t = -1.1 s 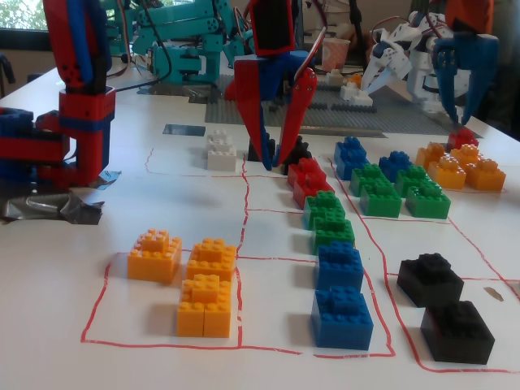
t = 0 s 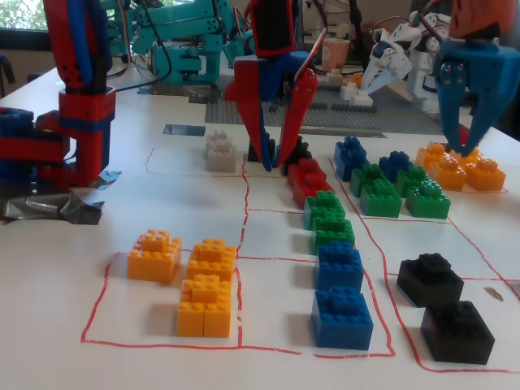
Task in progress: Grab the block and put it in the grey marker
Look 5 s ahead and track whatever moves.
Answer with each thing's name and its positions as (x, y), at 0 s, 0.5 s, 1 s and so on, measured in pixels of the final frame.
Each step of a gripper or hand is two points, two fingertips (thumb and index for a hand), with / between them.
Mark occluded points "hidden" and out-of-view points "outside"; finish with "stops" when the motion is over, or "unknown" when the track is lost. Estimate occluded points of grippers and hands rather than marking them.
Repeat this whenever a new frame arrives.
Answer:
blue block: (342, 318) (342, 318) (342, 318) (342, 318) (342, 318) (342, 318) (342, 318) (340, 310) (336, 292) (337, 181) (314, 93)
left gripper: (269, 171)/(275, 167) (246, 189)/(253, 185) (247, 215)/(272, 211) (263, 246)/(319, 243) (280, 277)/(365, 274) (297, 299)/(380, 299) (307, 310)/(388, 312) (306, 304)/(379, 308) (304, 288)/(364, 291) (305, 185)/(364, 185) (283, 101)/(338, 94)
right gripper: (457, 154)/(466, 155) (468, 167)/(475, 169) (473, 172)/(479, 175) (473, 172)/(479, 175) (473, 172)/(479, 175) (489, 193)/(494, 196) (485, 204)/(489, 208) (480, 199)/(484, 205) stops
human hand: outside outside outside outside outside outside outside outside outside (505, 24)/(487, 10) (485, 124)/(458, 122)

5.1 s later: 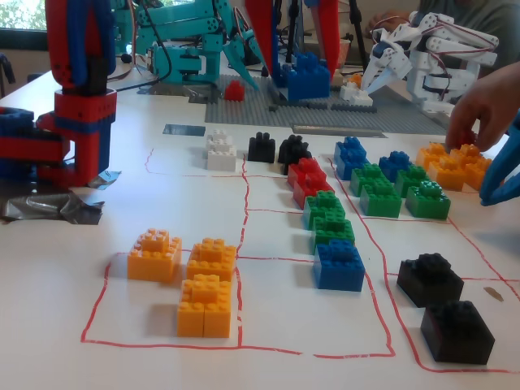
blue block: (308, 77) (268, 76) (260, 89) (245, 92) (225, 94) (202, 99) (184, 108) (186, 120) stops
red block: (462, 141) hidden (430, 132) (446, 144) hidden hidden hidden hidden hidden hidden hidden
green block: (428, 200) (428, 200) (446, 220) (476, 253) hidden hidden hidden hidden hidden hidden hidden
green block: (414, 182) (414, 182) (435, 204) (483, 232) hidden hidden hidden hidden hidden hidden hidden
green block: (380, 198) (380, 198) (380, 198) (414, 219) hidden hidden hidden hidden hidden hidden hidden
left gripper: (278, 86)/(331, 78) (242, 83)/(289, 80) (236, 96)/(278, 86) (223, 98)/(257, 84) (206, 101)/(233, 86) (186, 107)/(209, 92) (170, 116)/(189, 102) (172, 127)/(192, 111) (170, 121)/(193, 107) (189, 92)/(203, 84) (224, 84)/(230, 79)
human hand: (480, 149)/(451, 149) (435, 97)/(405, 102) (441, 190)/(387, 167) (455, 202)/(398, 191) outside outside outside outside outside outside outside

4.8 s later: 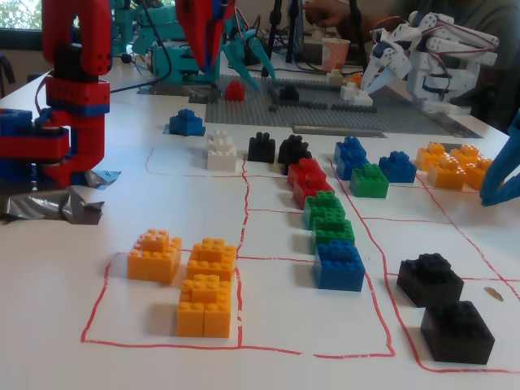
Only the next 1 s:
left gripper: (204, 72)/(210, 68) (254, 100)/(260, 96) (305, 128)/(311, 124)

